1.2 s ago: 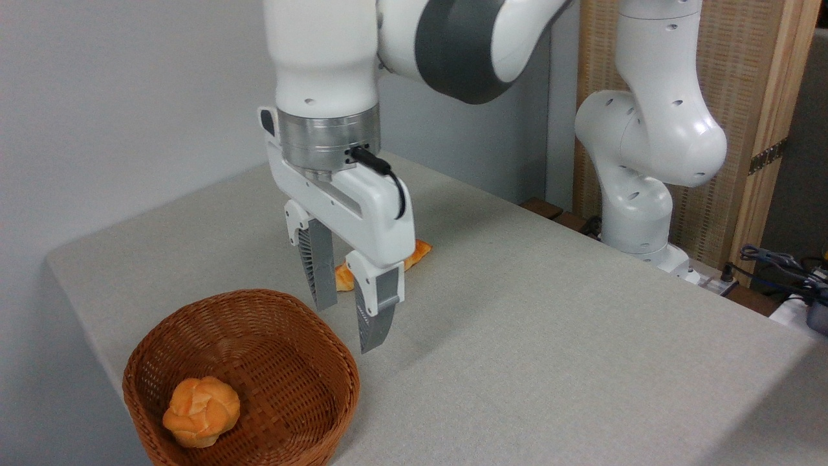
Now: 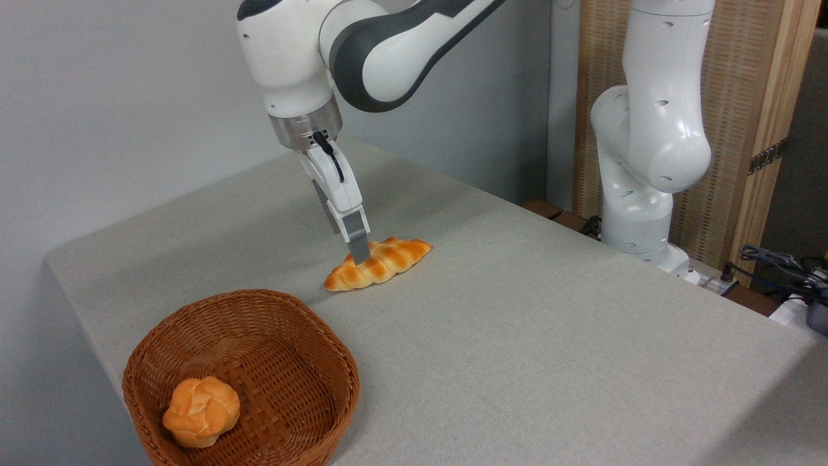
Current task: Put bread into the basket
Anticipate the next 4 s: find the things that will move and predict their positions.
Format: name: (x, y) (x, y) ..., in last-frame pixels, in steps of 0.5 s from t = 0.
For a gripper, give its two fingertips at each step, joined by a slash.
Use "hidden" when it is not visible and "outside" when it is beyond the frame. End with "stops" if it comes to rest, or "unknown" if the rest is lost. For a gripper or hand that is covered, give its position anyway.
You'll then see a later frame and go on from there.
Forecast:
golden croissant: (378, 264) (378, 264) (378, 263) (377, 264) (354, 268) (297, 275) (266, 301) (275, 354) (285, 406)
robot gripper: (342, 237)/(362, 261) (355, 249)/(373, 270) (364, 264)/(378, 282) (363, 263)/(375, 277) (340, 263)/(352, 275) (285, 263)/(302, 277) (261, 265)/(285, 283) (282, 270)/(318, 295) (304, 274)/(352, 307)

